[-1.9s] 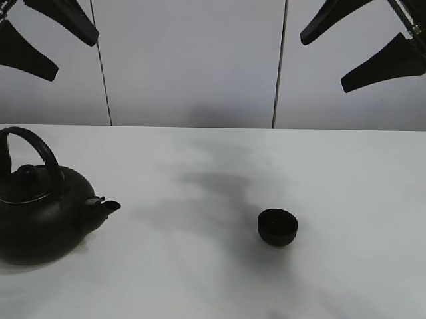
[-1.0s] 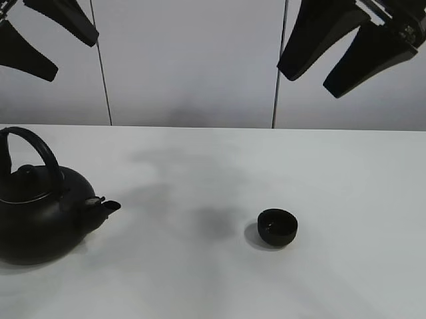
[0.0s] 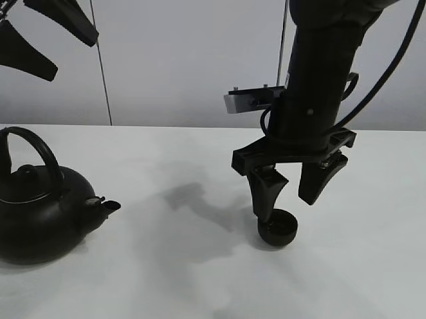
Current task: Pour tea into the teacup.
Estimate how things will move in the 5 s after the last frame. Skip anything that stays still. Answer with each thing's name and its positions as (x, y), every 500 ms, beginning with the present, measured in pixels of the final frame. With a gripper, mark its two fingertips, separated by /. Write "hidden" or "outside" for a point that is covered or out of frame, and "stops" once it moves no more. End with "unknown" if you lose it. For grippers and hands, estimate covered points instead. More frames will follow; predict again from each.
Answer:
small black teacup: (278, 227) (278, 227) (275, 226) (238, 212) (201, 198) (173, 192) (166, 210) (161, 224) (161, 227) stops
right gripper: (262, 219)/(306, 202) (254, 222)/(300, 208) (250, 234)/(296, 221) (214, 223)/(258, 211) (177, 212)/(219, 202) (150, 208)/(189, 200) (144, 226)/(183, 217) (139, 239)/(180, 230) (135, 240)/(182, 229) (186, 209)/(232, 200) (261, 164)/(305, 156)

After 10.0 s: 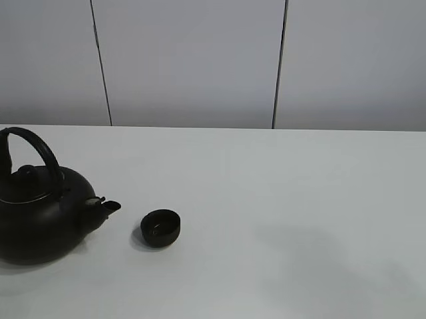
black teapot: (41, 207) (41, 207) (41, 207) (41, 207) (48, 200) (55, 190) (63, 180) (64, 175) (63, 170) (61, 172) (70, 171)
left gripper: outside outside (13, 156)/(16, 164) (14, 147)/(17, 155) (22, 135)/(24, 144) (30, 124)/(33, 132) (39, 112)/(42, 121) (40, 109)/(41, 119) (38, 108)/(38, 121) (39, 109)/(38, 122) (46, 108)/(45, 121)

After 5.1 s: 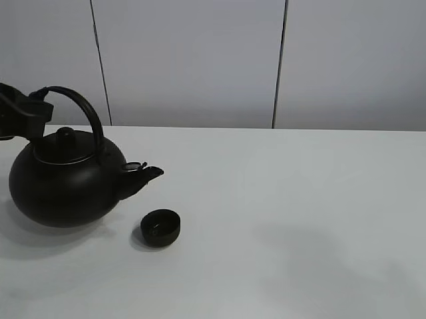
black teapot: (73, 170) (68, 176) (63, 184) (60, 186) (59, 186) (58, 187) (60, 182) (65, 178) (38, 185) (27, 199) (39, 203)
left gripper: (49, 107)/(47, 121) (45, 114)/(44, 128) (42, 122)/(40, 135) (41, 124)/(37, 138) (41, 124)/(35, 140) (41, 125)/(33, 142) (41, 122)/(36, 140) (38, 119)/(35, 134) outside outside (8, 144)/(8, 155)

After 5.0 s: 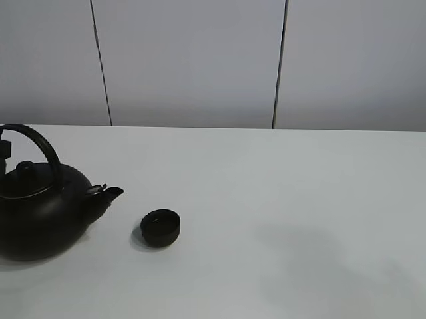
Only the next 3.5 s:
left gripper: (7, 144)/(8, 155) (14, 138)/(14, 151) (6, 152)/(9, 163) outside outside outside outside outside

